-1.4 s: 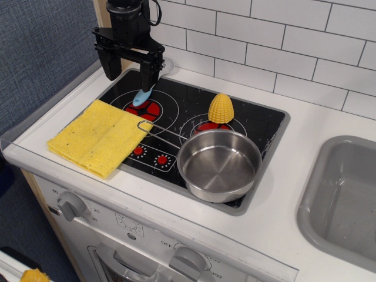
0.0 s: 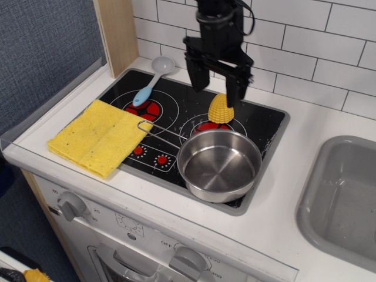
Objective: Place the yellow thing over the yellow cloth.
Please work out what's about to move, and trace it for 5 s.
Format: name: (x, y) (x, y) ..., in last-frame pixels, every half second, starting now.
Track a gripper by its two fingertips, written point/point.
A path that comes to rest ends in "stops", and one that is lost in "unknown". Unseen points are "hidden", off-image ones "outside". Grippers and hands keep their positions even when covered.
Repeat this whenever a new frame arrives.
yellow toy corn: (221, 109) (221, 109) (220, 109) (219, 108) (221, 106) (214, 104) (212, 104) (212, 104) (212, 104) (211, 103) (197, 88)
black robot gripper: (199, 90)/(232, 106) (201, 95)/(233, 110) (207, 97)/(223, 105) (209, 97)/(222, 103) (212, 96)/(223, 102) (179, 79)/(186, 82) (160, 74)/(166, 76) (182, 81)/(206, 93) (189, 94)/(217, 108) (192, 101)/(216, 115) (179, 89)/(201, 98)

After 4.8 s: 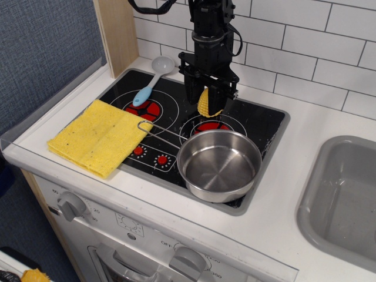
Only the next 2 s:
yellow toy corn: (210, 103) (169, 77) (116, 99) (93, 124) (93, 124)
black robot gripper: (193, 103)/(213, 115) (152, 79)/(175, 85) (100, 103)/(122, 108) (73, 122)/(97, 132) (72, 113)/(102, 125)

